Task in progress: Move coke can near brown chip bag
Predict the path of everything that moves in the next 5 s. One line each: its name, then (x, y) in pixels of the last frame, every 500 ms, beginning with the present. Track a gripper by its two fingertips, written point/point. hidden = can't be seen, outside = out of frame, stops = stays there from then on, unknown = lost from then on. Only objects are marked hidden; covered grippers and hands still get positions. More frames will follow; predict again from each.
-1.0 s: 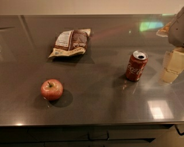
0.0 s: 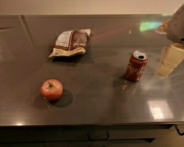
red coke can: (137, 66) (137, 66) (137, 66) (137, 66) (137, 66) (136, 66) (136, 66) (134, 64) (128, 59) (119, 53) (109, 49)
robot gripper with cream fingers: (157, 77)/(155, 31) (153, 75)/(152, 32) (150, 76)/(149, 35) (146, 77)/(147, 38) (142, 77)/(142, 41) (140, 76)/(140, 45) (137, 70)/(135, 55) (135, 67)/(133, 53) (129, 61)/(127, 48) (119, 54)/(118, 42) (109, 50)/(108, 38)

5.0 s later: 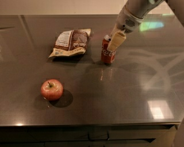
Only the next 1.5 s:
red coke can: (109, 49) (101, 47) (95, 46) (95, 47)
robot gripper with cream fingers: (109, 50)/(108, 38) (101, 47)/(101, 36) (95, 47)/(95, 36) (94, 48)/(94, 37)

